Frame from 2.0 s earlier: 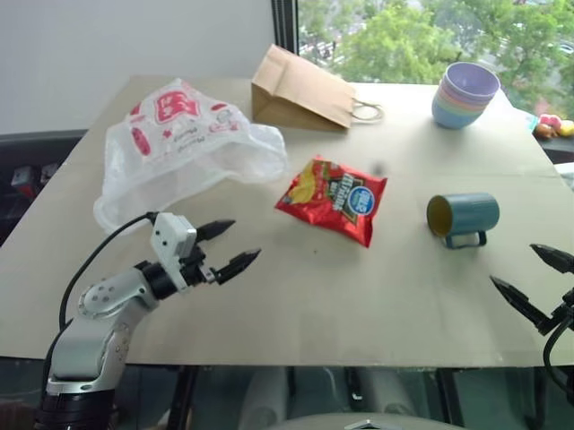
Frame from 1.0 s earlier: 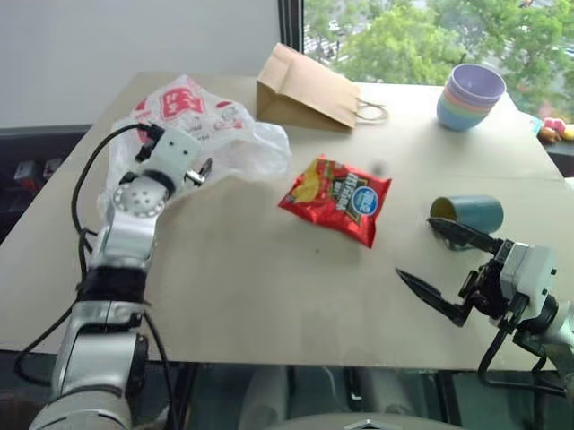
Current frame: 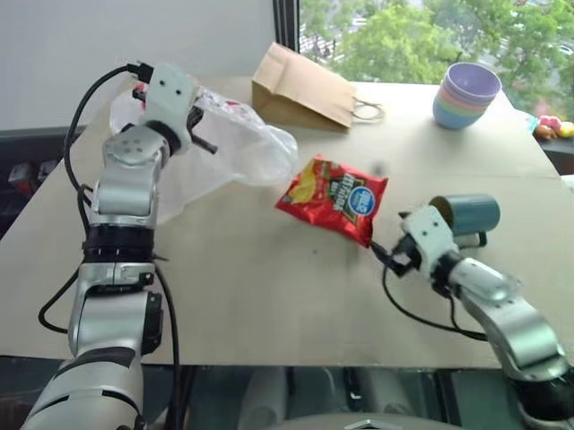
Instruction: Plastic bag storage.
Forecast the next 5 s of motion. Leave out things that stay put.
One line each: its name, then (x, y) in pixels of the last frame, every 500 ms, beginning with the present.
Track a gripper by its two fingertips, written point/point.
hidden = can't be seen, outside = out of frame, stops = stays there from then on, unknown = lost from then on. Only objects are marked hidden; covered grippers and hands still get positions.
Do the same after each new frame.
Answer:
white plastic bag with red print: (199, 148) (188, 155) (179, 160) (220, 157) (260, 150) (290, 169) (318, 182) (345, 179) (371, 175) (350, 145) (348, 134)
red chip packet: (334, 199) (313, 188) (300, 181) (334, 170) (362, 200) (339, 173) (346, 163) (360, 175) (374, 188) (356, 178) (345, 172)
teal mug: (464, 217) (464, 216) (460, 214) (464, 214) (460, 213) (462, 213) (459, 213) (462, 214) (465, 216) (468, 219) (474, 222)
left gripper: (187, 109)/(195, 113) (189, 118)/(196, 122) (193, 126)/(200, 130) (222, 107)/(226, 112) (267, 104)/(272, 108) (306, 118)/(309, 123) (331, 125)/(335, 129) (326, 124)/(330, 128) (322, 123)/(326, 127) (297, 65)/(301, 70) (297, 52)/(301, 57)
right gripper: (365, 238)/(399, 213) (331, 217)/(355, 190) (313, 195)/(324, 182) (354, 189)/(358, 184) (383, 217)/(387, 211) (352, 189)/(356, 183) (349, 182)/(357, 171) (359, 199)/(380, 177) (369, 216)/(403, 183) (346, 182)/(376, 150) (354, 177)/(380, 141)

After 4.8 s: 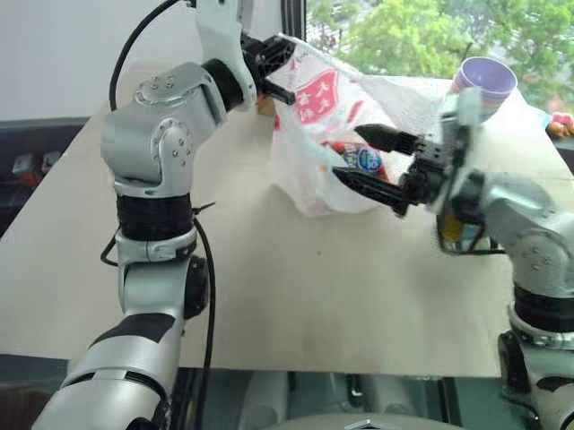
white plastic bag with red print: (343, 131) (354, 139) (366, 148) (357, 150) (358, 153) (362, 155) (359, 155) (355, 158) (352, 165) (351, 169) (355, 165)
red chip packet: (345, 172) (345, 172) (345, 172) (338, 172) (333, 170) (331, 168) (330, 166) (331, 165) (335, 163) (338, 162) (342, 162)
teal mug: (474, 222) (476, 221) (478, 221) (420, 189) (359, 169) (342, 166) (339, 173) (348, 196) (356, 206) (359, 207) (362, 207)
left gripper: (291, 40)/(295, 46) (306, 68)/(310, 73) (321, 97)/(324, 100) (320, 104)/(323, 108) (322, 111)/(326, 114) (324, 113)/(328, 117) (318, 110)/(321, 114) (307, 104)/(310, 109) (309, 105)/(321, 109) (310, 143)/(326, 152) (313, 214)/(326, 233)
right gripper: (332, 169)/(354, 129) (388, 188)/(417, 160) (444, 208)/(481, 190) (420, 190)/(429, 180) (364, 174)/(370, 163) (344, 170)/(350, 160) (341, 167)/(353, 152) (347, 164)/(374, 139) (351, 185)/(382, 146) (374, 208)/(407, 169) (404, 202)/(435, 184)

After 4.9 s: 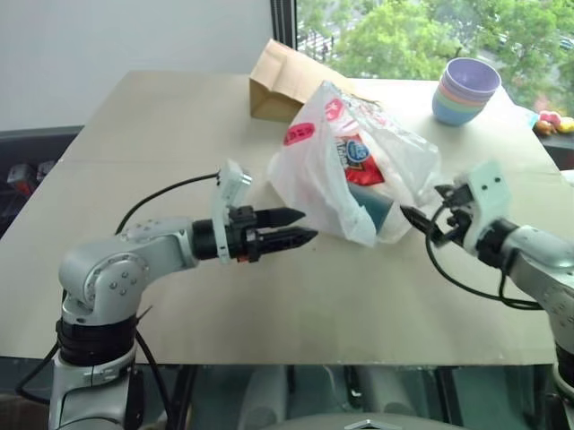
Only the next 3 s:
white plastic bag with red print: (353, 166) (360, 164) (366, 162) (367, 127) (368, 91) (373, 129) (366, 175)
red chip packet: (342, 162) (342, 162) (343, 162) (342, 155) (341, 149) (351, 157) (348, 161)
teal mug: (361, 207) (362, 207) (362, 208) (365, 181) (368, 154) (367, 168) (349, 183)
left gripper: (306, 214)/(318, 233) (340, 216)/(356, 234) (372, 218)/(391, 235) (323, 109)/(335, 117) (274, 0)/(279, 0) (287, 91)/(291, 92) (288, 205)/(291, 207)
right gripper: (400, 206)/(435, 186) (418, 187)/(436, 176) (435, 170)/(439, 166) (465, 85)/(469, 83) (495, 0)/(500, 0) (477, 101)/(481, 99) (437, 227)/(441, 223)

